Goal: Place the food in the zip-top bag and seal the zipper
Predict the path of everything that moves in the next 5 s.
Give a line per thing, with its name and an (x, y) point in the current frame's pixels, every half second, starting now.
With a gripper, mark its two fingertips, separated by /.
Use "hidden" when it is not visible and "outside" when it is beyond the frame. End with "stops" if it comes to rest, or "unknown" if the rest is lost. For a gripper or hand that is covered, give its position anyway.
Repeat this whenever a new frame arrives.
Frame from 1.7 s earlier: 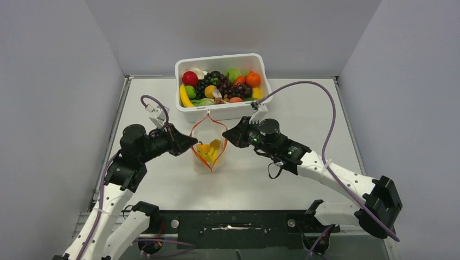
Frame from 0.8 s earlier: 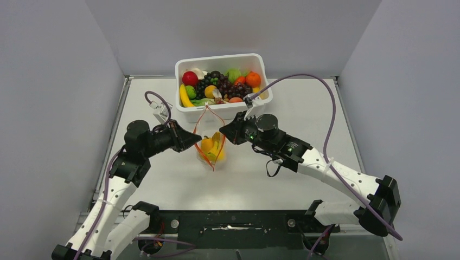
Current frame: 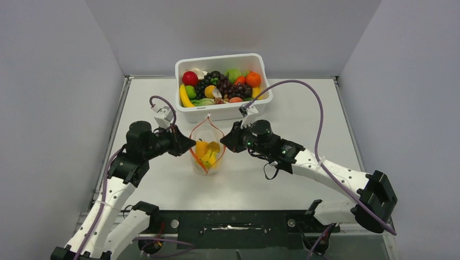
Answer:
clear zip-top bag with orange zipper: (208, 145) (204, 150) (206, 154) stops
yellow toy bell pepper: (201, 147) (197, 153) (195, 159) stops
robot's right gripper: (223, 140)/(223, 140) (225, 135)/(233, 133) (244, 102)/(254, 100) (249, 94)/(257, 92) (241, 89)/(251, 85) (236, 89)/(246, 84) (236, 89)/(245, 85) (238, 88)/(240, 87) (239, 87)/(240, 86) (241, 80)/(242, 80) (247, 76)/(249, 75)

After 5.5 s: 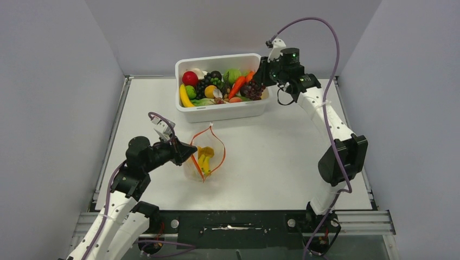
dark red toy grape bunch: (252, 89) (246, 96) (244, 108) (239, 121) (223, 130) (216, 140) (216, 146) (216, 152) (216, 158) stops
robot's right gripper: (254, 77)/(256, 77) (254, 75)/(256, 74) (248, 93)/(249, 92) (239, 107)/(241, 106) (221, 116)/(222, 115) (217, 129)/(218, 128) (213, 138)/(214, 137) (212, 140)/(213, 139) (211, 142)/(219, 136) (229, 148)/(234, 146) (231, 156)/(231, 155)

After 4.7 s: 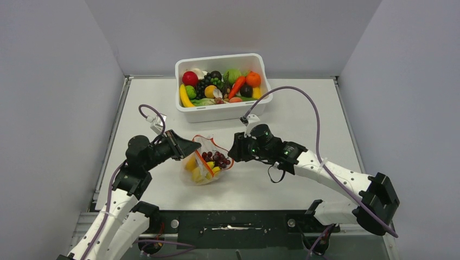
clear zip-top bag with orange zipper: (206, 161) (206, 159) (211, 153) (213, 150) (213, 152) (215, 150) (220, 147) (220, 146) (216, 146) (210, 149) (209, 153)
small yellow toy banana: (208, 172) (208, 172) (216, 168) (221, 165) (222, 166) (224, 164) (230, 159) (228, 159) (220, 163) (211, 166) (210, 169)
yellow toy bell pepper: (192, 164) (193, 164) (203, 154) (209, 147) (207, 147) (208, 146) (214, 140) (214, 140) (209, 145) (205, 146) (206, 147)
robot's left gripper: (200, 143)/(200, 143) (201, 144)/(201, 144) (202, 144)/(202, 144) (199, 144)/(201, 144) (195, 143)/(199, 143) (194, 147)/(200, 147) (197, 154)/(202, 153) (204, 156)/(204, 155) (200, 142)/(200, 142) (195, 140)/(195, 140) (196, 147)/(196, 147)
robot's right gripper: (230, 154)/(235, 152) (230, 152)/(230, 152) (224, 134)/(224, 134) (224, 138)/(224, 138) (222, 136)/(222, 136) (224, 130)/(224, 130) (227, 126)/(227, 126) (229, 125)/(229, 125) (233, 128)/(233, 128) (224, 138)/(226, 138) (230, 115)/(243, 110)

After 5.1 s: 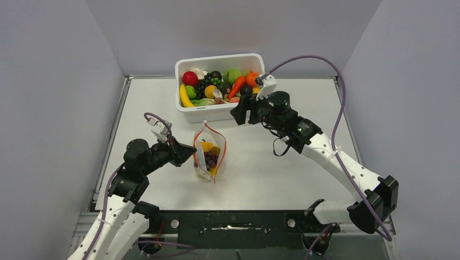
orange toy carrot: (238, 85) (238, 85) (238, 85) (237, 85) (237, 84) (237, 85) (237, 85) (238, 84) (239, 82) (238, 70) (244, 78)
robot's right gripper: (232, 111)/(247, 106) (245, 94)/(261, 89) (248, 79)/(261, 75) (247, 77)/(259, 72) (245, 79)/(258, 74) (242, 75)/(253, 74) (233, 74)/(245, 76) (235, 79)/(246, 81) (237, 79)/(243, 80) (235, 65)/(241, 66) (241, 71)/(247, 72)

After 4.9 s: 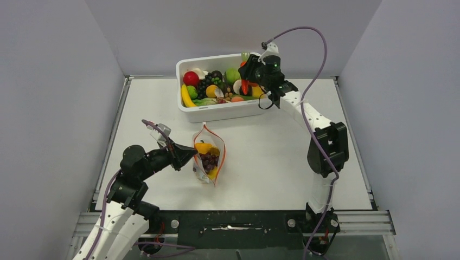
orange toy carrot: (244, 75) (239, 93) (224, 122) (216, 140) (217, 149) (224, 152) (222, 156) (216, 154) stops
robot's right gripper: (240, 70)/(247, 71) (234, 90)/(241, 89) (219, 118)/(225, 116) (208, 136)/(214, 134) (210, 146)/(216, 143) (216, 148)/(223, 145) (215, 153)/(221, 151) (208, 151)/(215, 149) (207, 151)/(213, 149) (203, 150)/(214, 146) (213, 144)/(221, 142)

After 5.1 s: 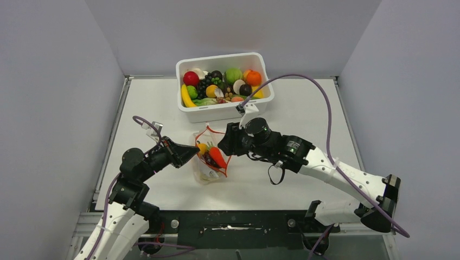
clear zip-top bag with orange zipper: (211, 156) (211, 156) (214, 151) (219, 151) (228, 150) (258, 157) (257, 159) (255, 161) stops
small yellow toy banana: (211, 173) (211, 173) (216, 172) (227, 173) (240, 169) (272, 171) (271, 173) (270, 176) stops
yellow toy bell pepper: (203, 149) (203, 149) (205, 149) (213, 149) (235, 146) (260, 152) stops
dark red toy grape bunch: (211, 160) (211, 160) (214, 160) (219, 157) (230, 154) (256, 164) stops
orange toy carrot: (217, 156) (217, 156) (218, 152) (222, 148) (226, 145) (252, 157) (250, 158) (248, 159) stops
robot's left gripper: (199, 148)/(199, 148) (199, 147)/(199, 147) (199, 147)/(199, 147) (202, 145)/(202, 145) (204, 144)/(204, 144) (197, 134)/(205, 134) (185, 112)/(195, 111) (183, 93)/(188, 93) (179, 86)/(188, 85) (183, 86)/(188, 86) (188, 88)/(194, 88)
robot's right gripper: (220, 145)/(227, 143) (228, 152)/(235, 151) (229, 146)/(229, 146) (233, 140)/(233, 140) (244, 136)/(244, 136) (261, 140)/(261, 140) (263, 145)/(263, 145) (263, 146)/(263, 146) (264, 147)/(264, 147) stops

